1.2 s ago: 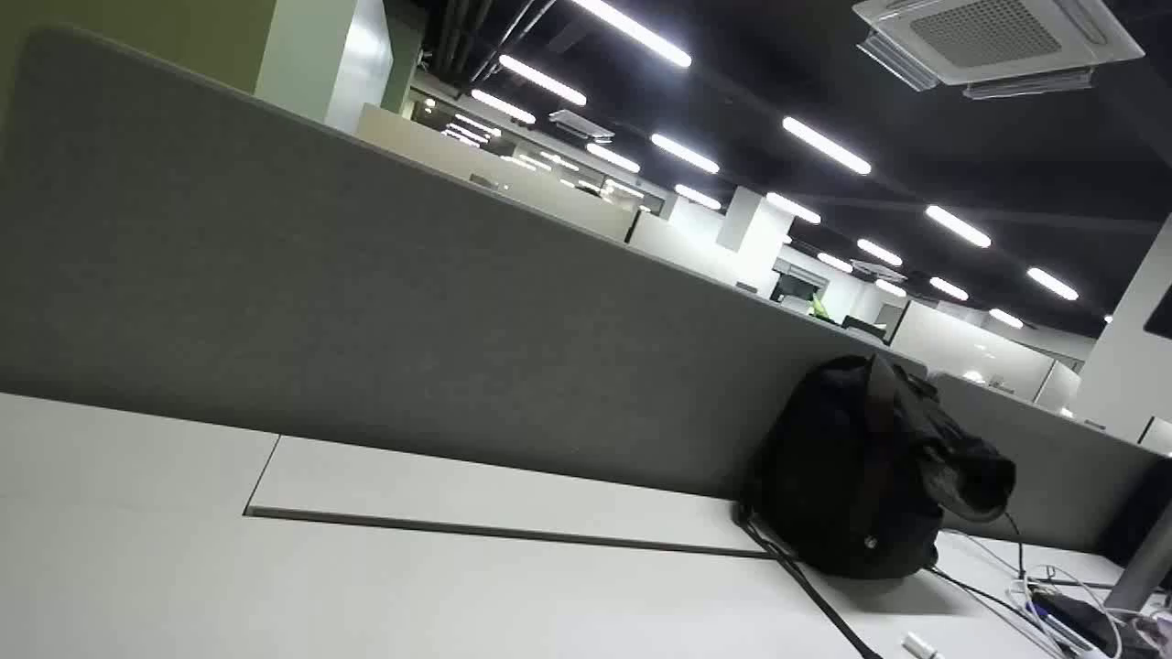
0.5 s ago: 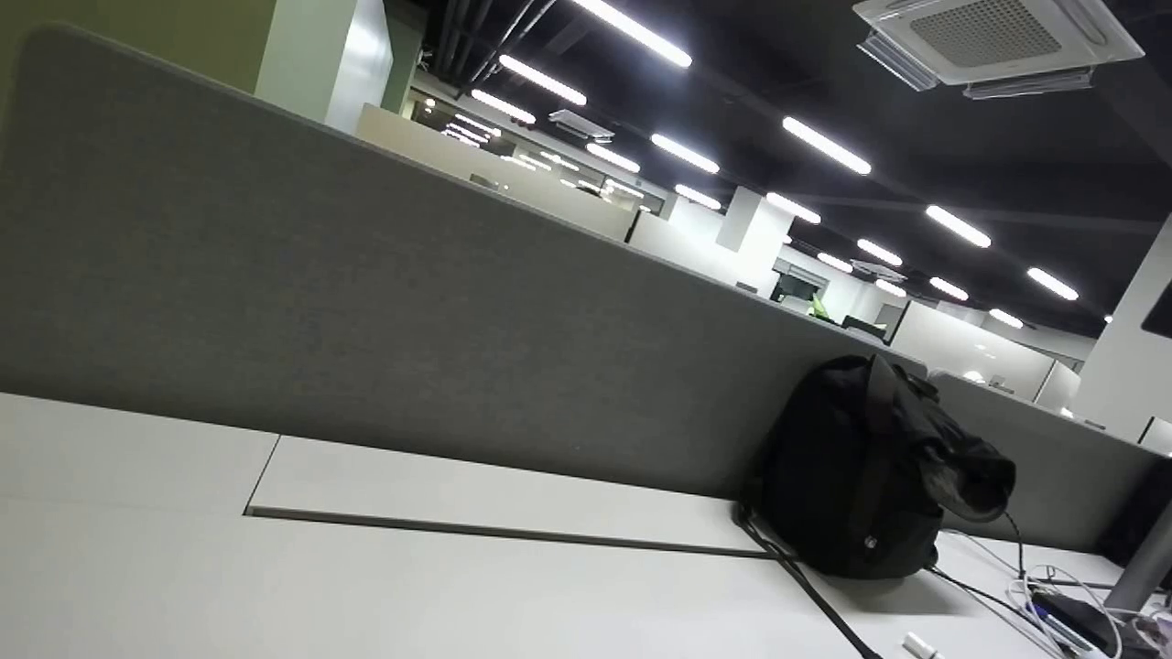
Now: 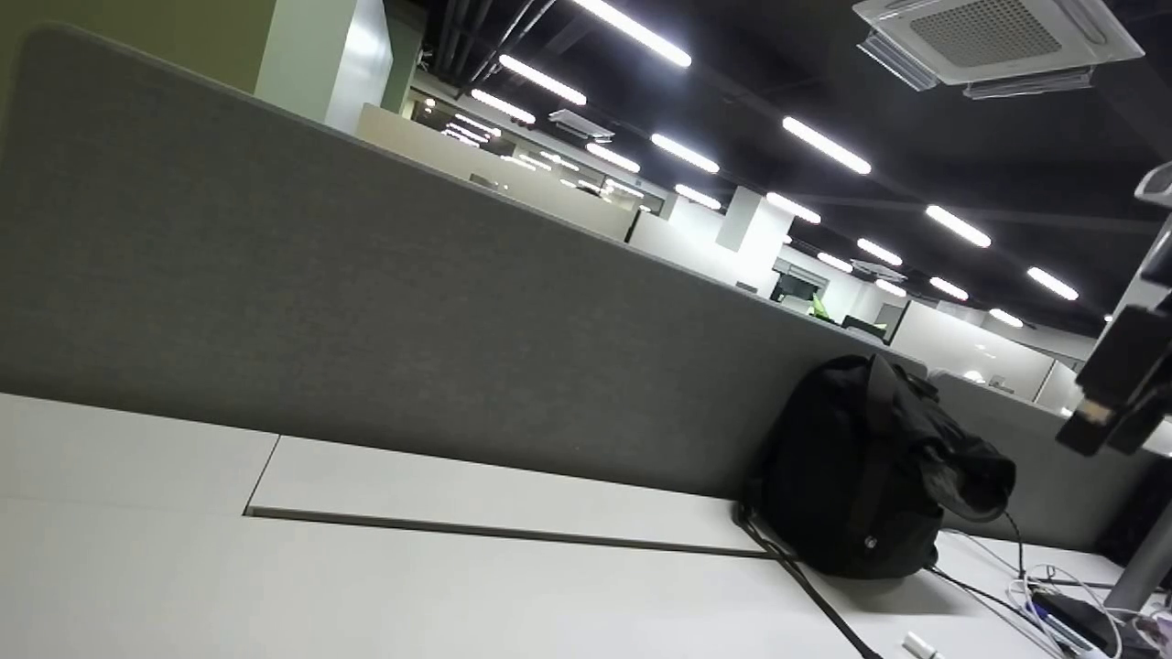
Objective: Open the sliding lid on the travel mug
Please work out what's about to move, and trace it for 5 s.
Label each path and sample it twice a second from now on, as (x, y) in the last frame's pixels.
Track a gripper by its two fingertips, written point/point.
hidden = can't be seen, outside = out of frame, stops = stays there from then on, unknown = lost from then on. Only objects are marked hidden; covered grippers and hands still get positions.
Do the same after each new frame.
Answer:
black robot gripper: (1075, 445)/(1119, 447) (1043, 569)/(1070, 574) (1050, 623)/(1065, 629) (1050, 633)/(1064, 640) outside outside outside outside outside (1000, 600)/(1016, 608) (1021, 589)/(1037, 596)

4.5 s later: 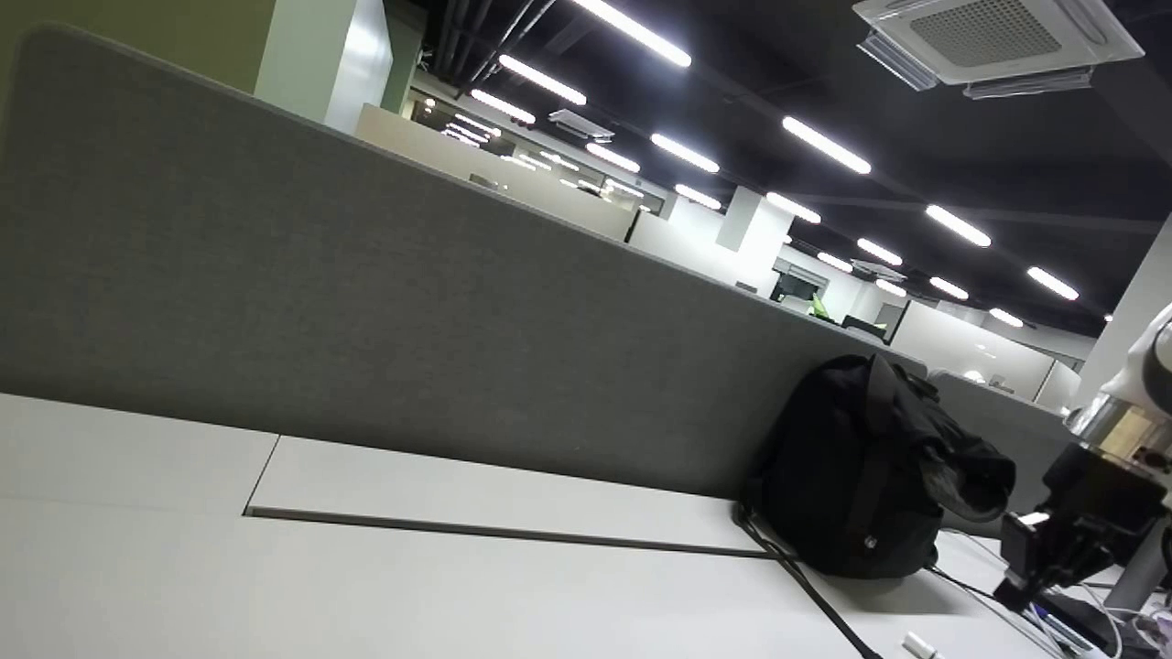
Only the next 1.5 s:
black robot gripper: (1000, 600)/(1016, 608) (1022, 588)/(1038, 595) (1045, 576)/(1060, 582) (1060, 567)/(1075, 573)

